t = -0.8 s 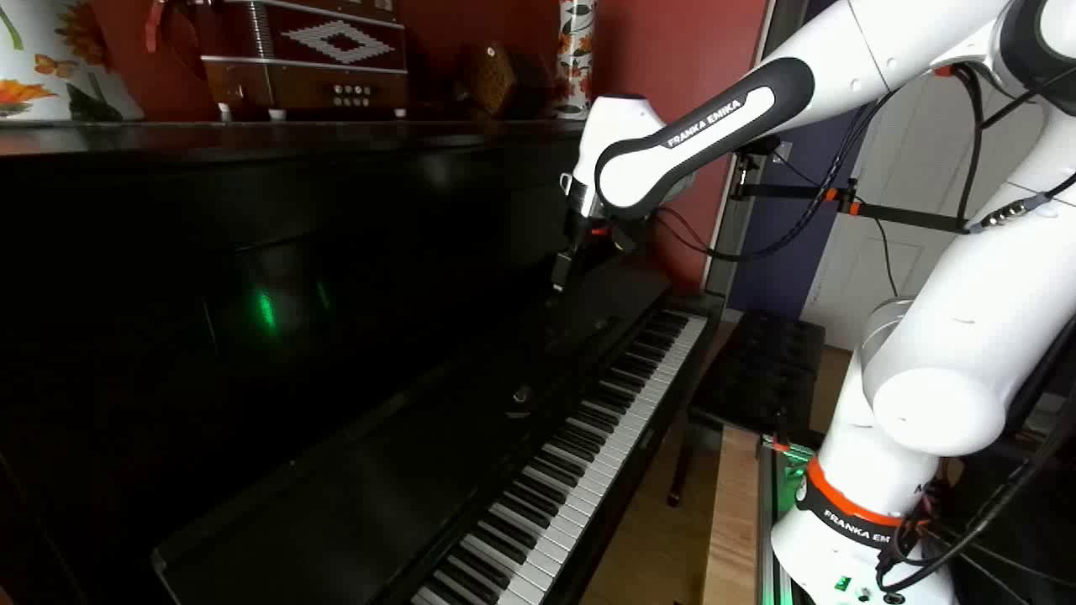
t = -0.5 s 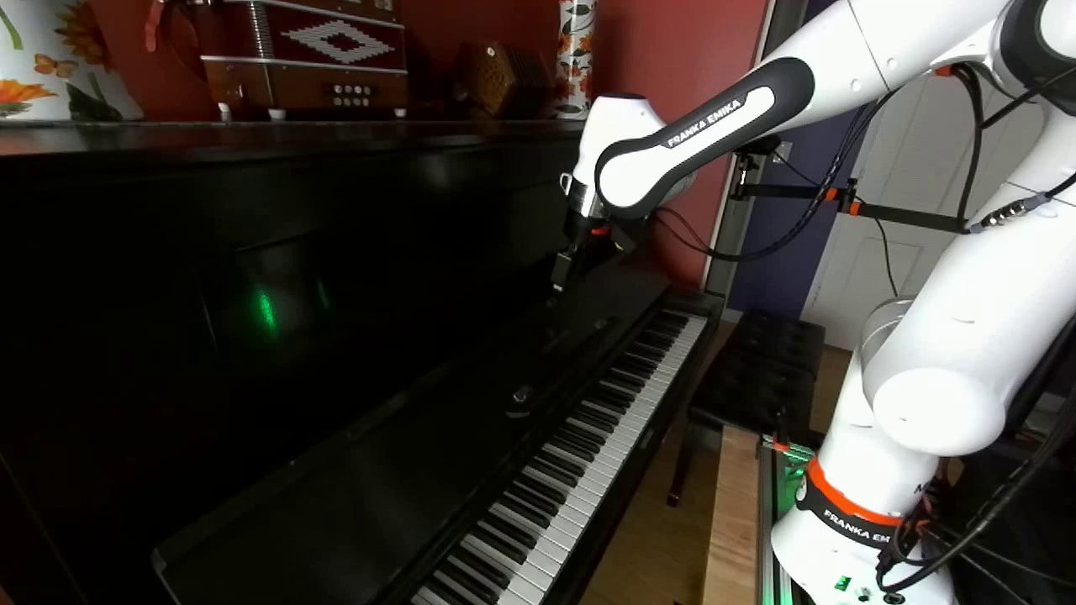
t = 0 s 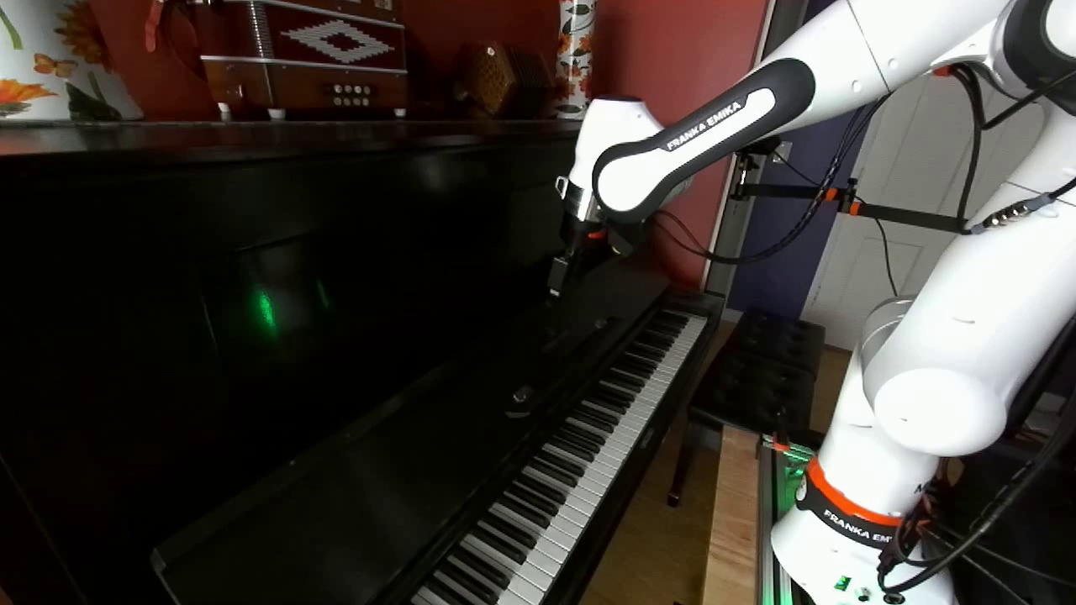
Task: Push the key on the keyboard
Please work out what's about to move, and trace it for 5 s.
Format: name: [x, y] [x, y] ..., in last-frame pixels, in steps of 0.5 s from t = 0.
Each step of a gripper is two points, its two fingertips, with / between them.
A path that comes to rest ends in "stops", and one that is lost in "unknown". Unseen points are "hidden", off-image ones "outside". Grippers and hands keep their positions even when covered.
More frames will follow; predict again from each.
gripper: [575, 284]/[556, 304] [554, 341]/[532, 368] [552, 406]/[527, 442] [553, 413]/[528, 448] [565, 456]/[542, 490] [544, 496]/[536, 509] [527, 524]/[527, 524] [521, 529]/[520, 529] [515, 532]/[515, 533] stops

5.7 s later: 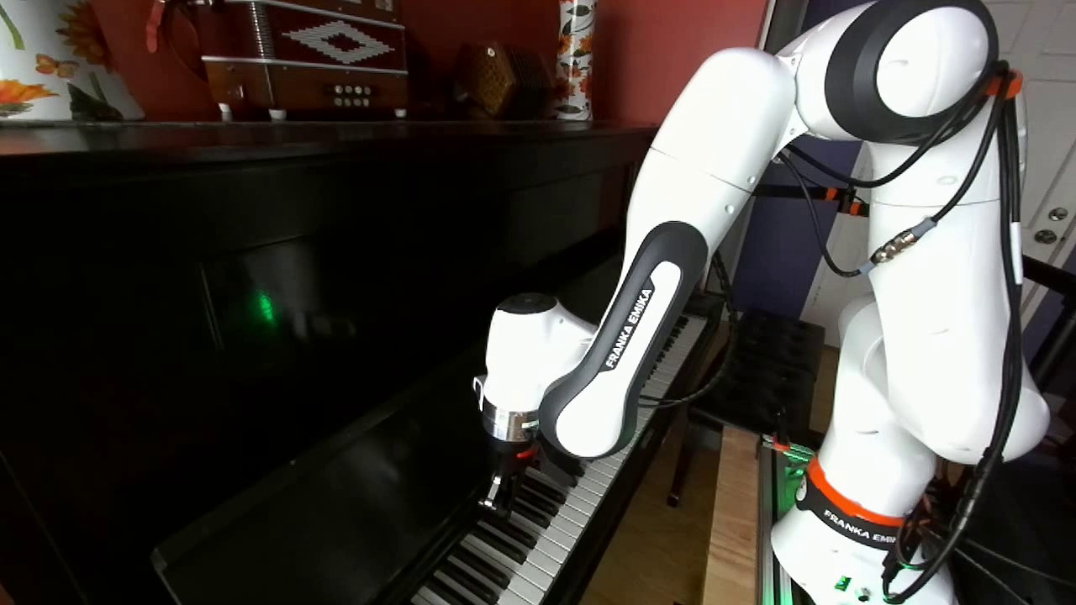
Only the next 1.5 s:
gripper: [502, 517]/[500, 520] [503, 481]/[489, 511] [519, 416]/[500, 456] [541, 359]/[521, 391]

